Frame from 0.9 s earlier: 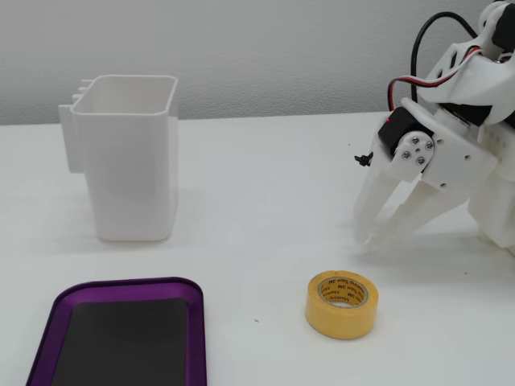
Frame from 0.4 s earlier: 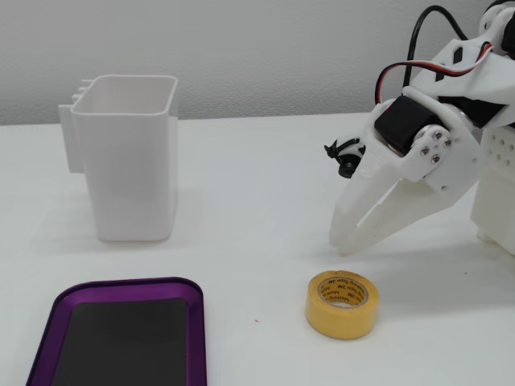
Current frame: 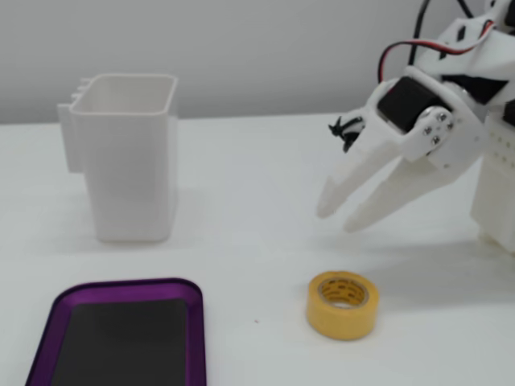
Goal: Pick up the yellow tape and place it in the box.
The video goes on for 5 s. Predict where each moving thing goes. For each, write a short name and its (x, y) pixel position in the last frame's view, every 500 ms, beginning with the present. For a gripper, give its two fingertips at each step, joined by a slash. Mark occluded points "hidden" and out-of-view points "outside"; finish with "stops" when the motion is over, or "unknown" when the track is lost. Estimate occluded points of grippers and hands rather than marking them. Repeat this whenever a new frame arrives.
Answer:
yellow tape roll: (342, 305) (342, 305) (342, 305) (342, 305) (332, 290) (262, 230) (158, 247) (150, 327) (129, 359) stops
white robot gripper: (321, 215)/(348, 230) (363, 265)/(397, 257) (361, 289)/(393, 277) (344, 297)/(376, 288) (339, 291)/(367, 283) (275, 231)/(301, 235) (176, 249)/(199, 258) (167, 306)/(197, 307) (157, 260)/(205, 266) (235, 255)/(278, 265) (313, 251)/(351, 264)

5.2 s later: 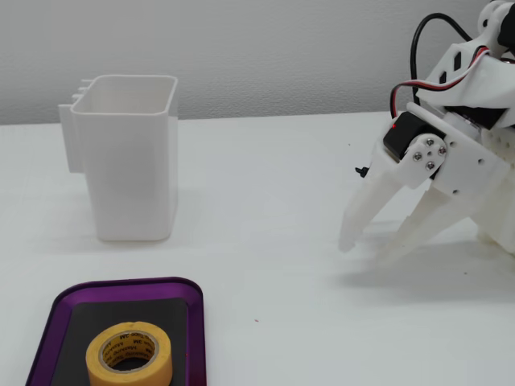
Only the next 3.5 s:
white robot gripper: (344, 249)/(380, 264) (357, 256)/(376, 266) (365, 261)/(373, 268) stops

